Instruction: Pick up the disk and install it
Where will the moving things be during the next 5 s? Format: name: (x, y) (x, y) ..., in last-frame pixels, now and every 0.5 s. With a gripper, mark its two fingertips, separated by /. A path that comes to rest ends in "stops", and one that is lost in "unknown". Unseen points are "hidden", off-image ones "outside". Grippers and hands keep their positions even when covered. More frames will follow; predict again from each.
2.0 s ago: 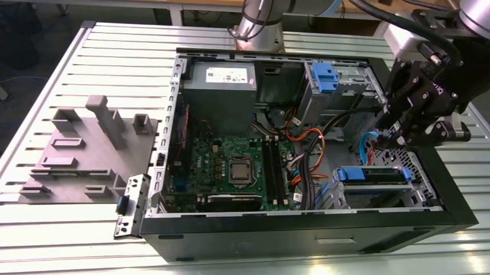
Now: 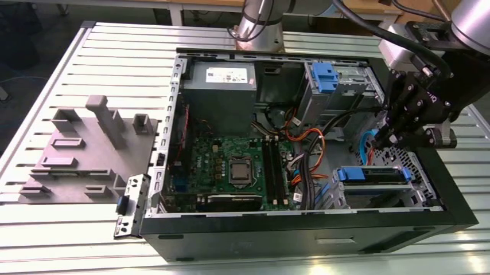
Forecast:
gripper: (382, 139)/(385, 146) (383, 141)/(384, 145) (383, 143)/(385, 146) (385, 148)/(387, 151) (386, 154)/(387, 158) (386, 158)/(387, 162) (385, 161)/(387, 164) (385, 164)/(387, 167) stops

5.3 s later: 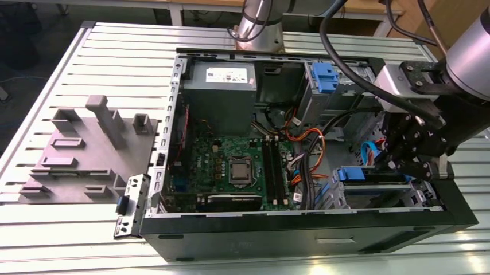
gripper: (383, 164)/(384, 168) (382, 165)/(383, 168) (381, 166)/(382, 169) (380, 167)/(381, 170) (380, 167)/(381, 170) (380, 167)/(381, 170) (379, 165)/(382, 173) (380, 164)/(383, 172) (384, 159)/(387, 168) (387, 156)/(390, 165) (389, 156)/(392, 165)

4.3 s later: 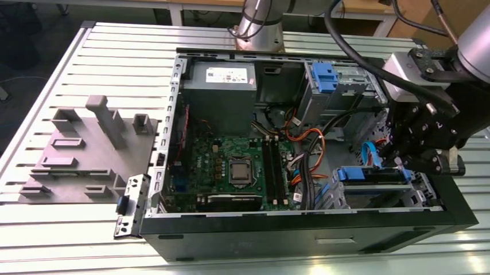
gripper: (386, 157)/(390, 165) (387, 156)/(391, 165) (389, 156)/(392, 165) (389, 156)/(393, 165) (390, 156)/(393, 165) (390, 156)/(393, 165) (392, 155)/(395, 163) (393, 153)/(397, 161) (393, 152)/(397, 160) (390, 146)/(393, 154) (387, 141)/(391, 149)

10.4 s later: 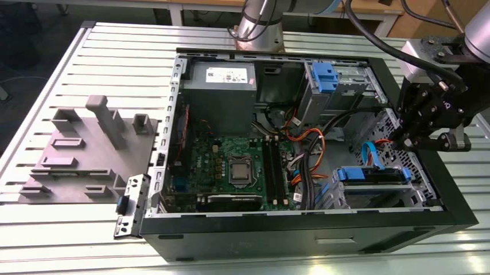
red and black power cable: (380, 146) (379, 146) (379, 146) (379, 146) (378, 146) (378, 148) (378, 150) (379, 153) (380, 155) stops
gripper: (396, 141)/(400, 148) (396, 141)/(400, 148) (397, 143)/(399, 146) (397, 143)/(399, 146) (394, 143)/(396, 147) (392, 147)/(393, 150) (393, 153)/(395, 156) (395, 158)/(396, 161) (396, 161)/(397, 165) (397, 164)/(399, 168) (397, 166)/(399, 170)

